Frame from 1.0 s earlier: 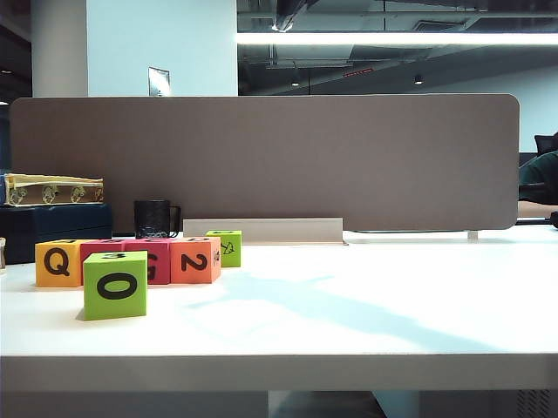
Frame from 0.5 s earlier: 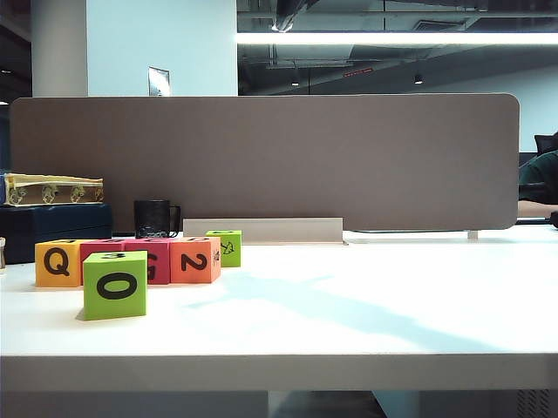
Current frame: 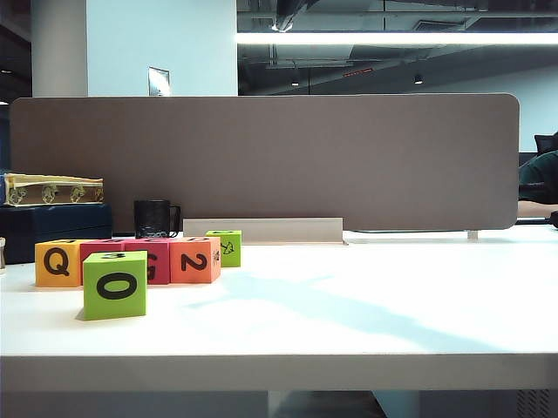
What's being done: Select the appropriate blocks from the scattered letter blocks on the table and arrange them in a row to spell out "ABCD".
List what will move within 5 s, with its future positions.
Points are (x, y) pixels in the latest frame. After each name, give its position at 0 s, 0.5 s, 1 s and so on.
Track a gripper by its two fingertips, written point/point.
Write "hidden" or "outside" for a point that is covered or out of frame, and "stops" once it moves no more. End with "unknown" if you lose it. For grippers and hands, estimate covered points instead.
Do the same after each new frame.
robot's right gripper: (281, 29)/(282, 29) (273, 13)/(274, 13) outside outside (519, 3)/(521, 3) outside outside outside outside outside unknown

